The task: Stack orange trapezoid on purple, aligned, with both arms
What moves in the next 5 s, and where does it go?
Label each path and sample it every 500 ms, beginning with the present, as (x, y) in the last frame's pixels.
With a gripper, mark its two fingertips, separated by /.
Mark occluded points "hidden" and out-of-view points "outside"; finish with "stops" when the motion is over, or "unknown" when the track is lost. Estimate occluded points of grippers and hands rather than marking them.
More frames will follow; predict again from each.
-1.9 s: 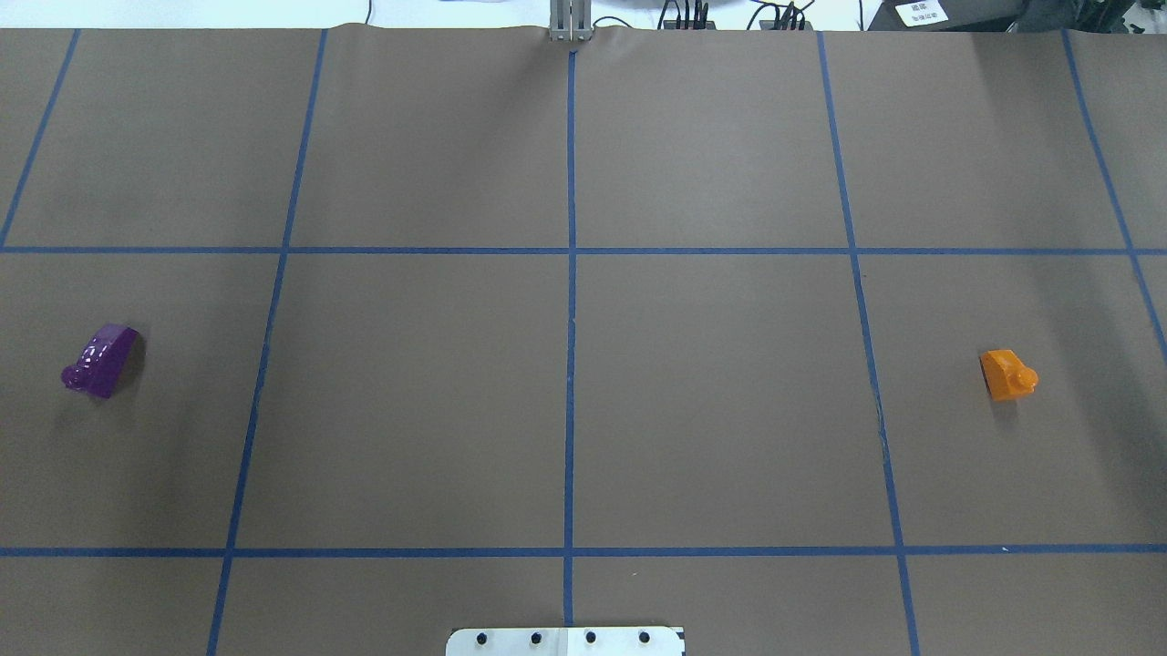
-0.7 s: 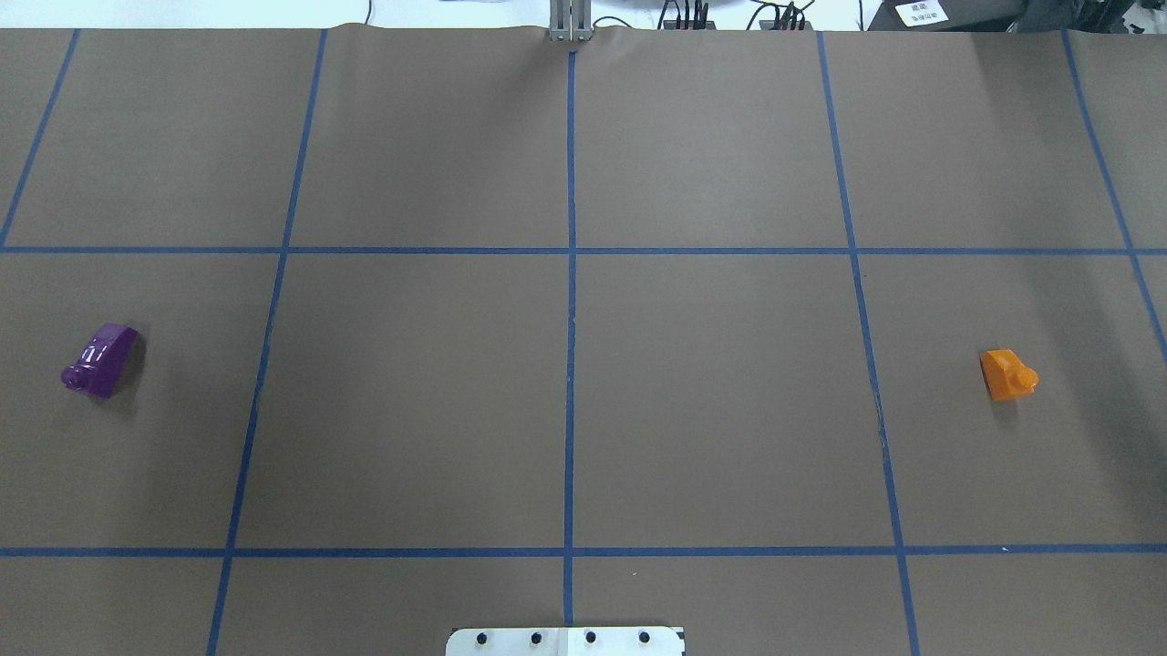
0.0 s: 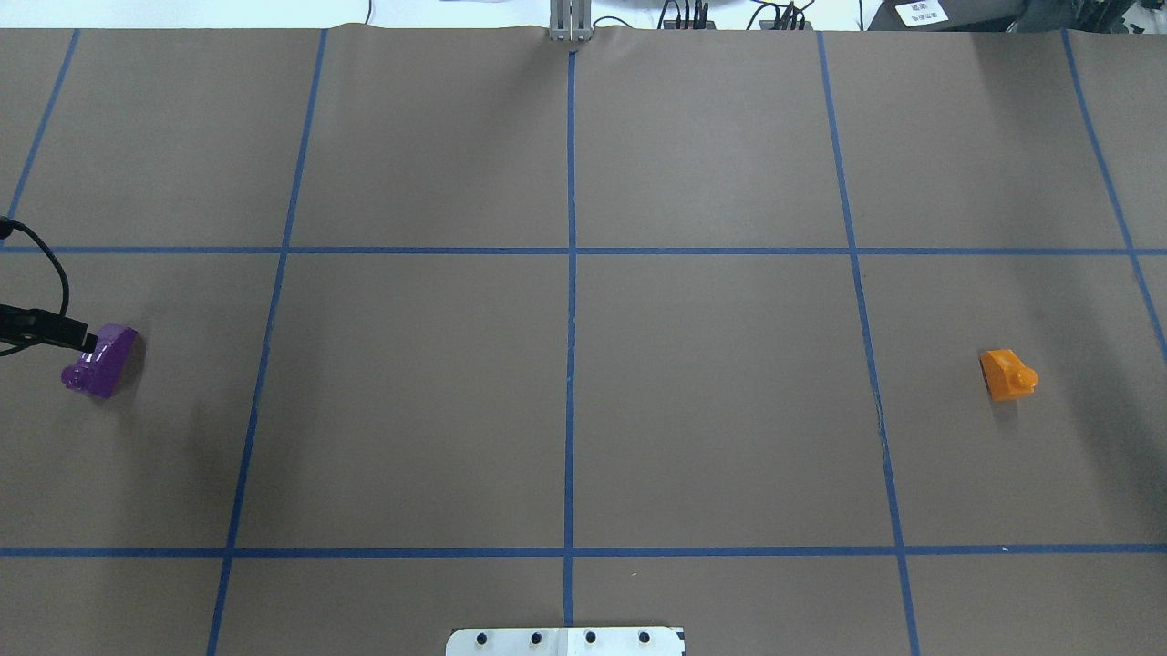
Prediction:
purple trapezoid block: (102, 361) (103, 360) (112, 358) (210, 310) (349, 262) (495, 273) (578, 290) (583, 299) stops
robot's left gripper: (28, 337)/(94, 345) (64, 360)/(126, 370) (94, 365)/(119, 369) (164, 320)/(188, 324) (343, 256)/(366, 263) (511, 263)/(534, 272) (565, 291)/(587, 301) (552, 280)/(603, 302) (536, 237)/(597, 261) stops
robot's right gripper: outside outside outside outside outside outside (1117, 230)/outside (1044, 242)/(1109, 244) (960, 293)/(1026, 294) (966, 349)/(1033, 347) (975, 380)/(1040, 376)

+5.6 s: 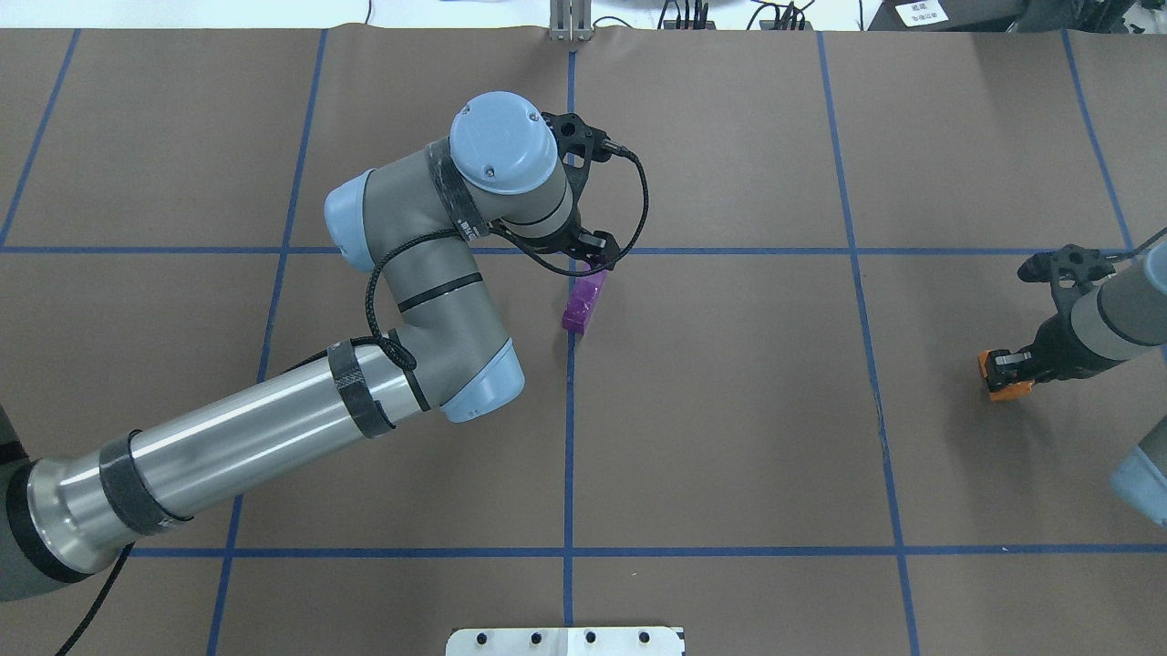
orange trapezoid block: (1005, 374) (951, 331) (839, 263) (658, 288) (592, 297) (583, 298) (579, 297) (581, 297) (576, 295) (574, 303) (573, 304)
robot's left gripper: (533, 237)/(595, 260) (464, 230)/(524, 254) (298, 227)/(356, 254) (177, 216)/(234, 246) (144, 214)/(201, 247) stops
robot's right gripper: (986, 386)/(1013, 384) (935, 344)/(958, 343) (810, 270)/(836, 273) (635, 295)/(661, 304) (574, 302)/(598, 312) (572, 301)/(595, 311) (570, 299)/(593, 309) (571, 299)/(593, 308) (565, 298)/(587, 308) stops

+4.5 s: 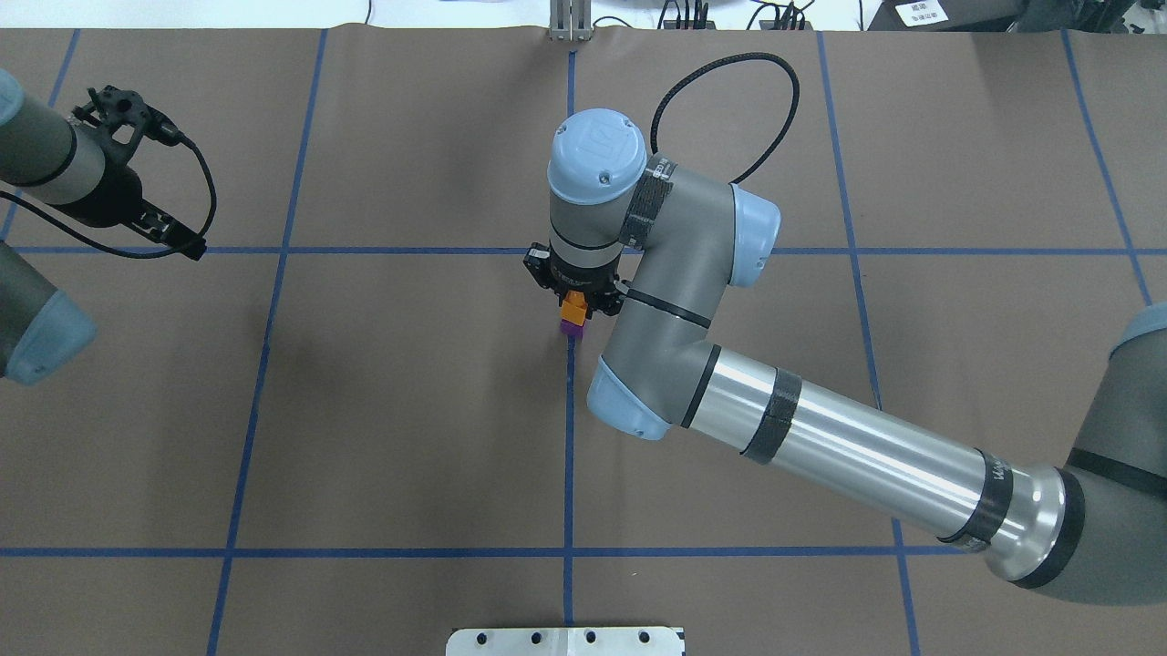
robot's left gripper: (143, 219)/(200, 252) (143, 221)/(200, 253) (145, 221)/(202, 253) (144, 222)/(202, 253) (145, 221)/(203, 252) (146, 220)/(203, 251) (74, 187)/(132, 219) outside outside outside outside
robot's right gripper: (565, 305)/(587, 314) (563, 306)/(586, 316) (560, 313)/(583, 322) (559, 320)/(582, 329) (551, 309)/(591, 324) (549, 255)/(614, 283) (703, 173)/(774, 191) (955, 166)/(1026, 169) (1125, 207)/outside outside outside

